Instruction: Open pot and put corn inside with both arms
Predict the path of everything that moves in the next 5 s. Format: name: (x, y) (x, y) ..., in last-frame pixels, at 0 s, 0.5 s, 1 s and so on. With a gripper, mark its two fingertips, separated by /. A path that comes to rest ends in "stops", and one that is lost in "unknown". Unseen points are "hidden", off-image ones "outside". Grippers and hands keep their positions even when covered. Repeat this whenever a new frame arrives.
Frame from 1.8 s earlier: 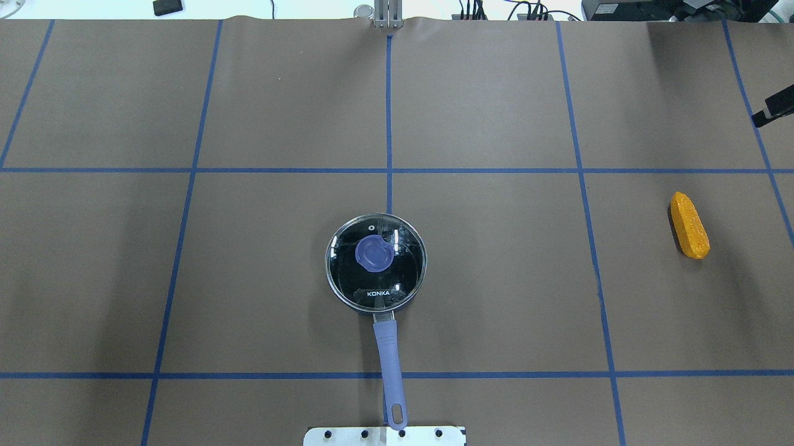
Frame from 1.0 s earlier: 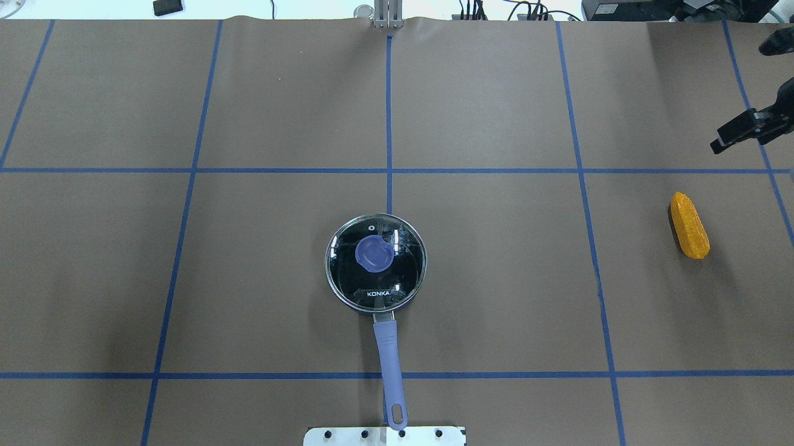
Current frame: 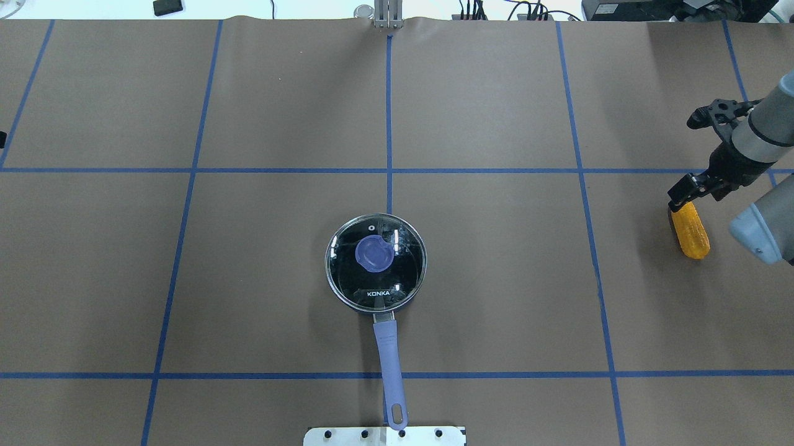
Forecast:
yellow corn cob: (690, 225) (690, 225) (689, 225) (679, 224) (661, 190) (641, 154) (629, 141) (624, 136) stops
robot's left gripper: outside/(1, 141) (19, 140)/(64, 139) (42, 143)/(87, 140) (65, 143)/(112, 140) (159, 174)/(209, 168) (274, 240)/(331, 237) (336, 257)/(392, 255) (352, 250)/(405, 249) (349, 247)/(401, 247) (348, 246)/(399, 246) (355, 247)/(394, 247)
robot's right gripper: (673, 207)/(713, 197) (668, 217)/(707, 207) (662, 226)/(695, 219) (661, 224)/(678, 221) (648, 192)/(666, 189) (619, 147)/(638, 145) (604, 131)/(624, 128) stops

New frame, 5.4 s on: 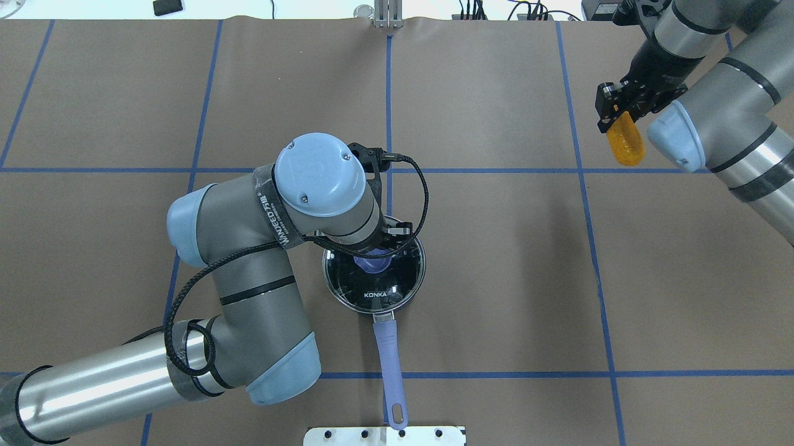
yellow corn cob: (624, 136) (569, 155) (514, 173) (448, 207) (393, 243) (370, 259) (365, 266) (360, 273) stops
glass lid with blue knob: (373, 263) (323, 256) (272, 250) (207, 241) (145, 234) (110, 232) (89, 234) (69, 235) stops
robot's left gripper: (357, 248)/(392, 248) (345, 243)/(381, 245) (265, 237)/(300, 246) (187, 223)/(219, 235) (123, 213)/(153, 227) (93, 214)/(121, 229) (77, 220)/(102, 235) (52, 216)/(76, 232) stops
robot's right gripper: (602, 129)/(621, 127) (582, 127)/(602, 125) (508, 150)/(530, 151) (430, 197)/(451, 198) (374, 231)/(396, 232) (357, 240)/(379, 241) (360, 198)/(409, 203) (454, 141)/(504, 146) (555, 114)/(602, 111) (640, 106)/(683, 101) (654, 106)/(696, 102)

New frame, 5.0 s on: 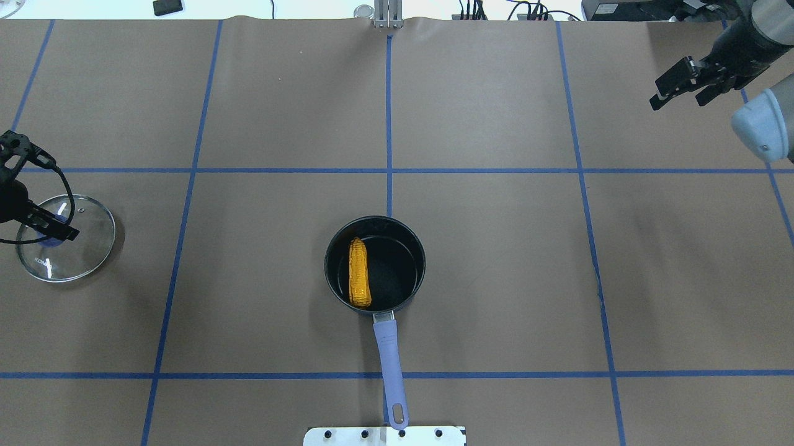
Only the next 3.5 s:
robot's left gripper: (50, 219)/(74, 235) (51, 217)/(77, 234) (46, 211)/(80, 233) (15, 178)/(49, 199) outside outside outside outside
robot's right gripper: (654, 106)/(696, 102) (653, 106)/(696, 101) (653, 104)/(696, 100) (667, 114)/(710, 111) (696, 118)/(740, 117) (730, 124)/(776, 125) (759, 148)/outside (763, 131)/outside

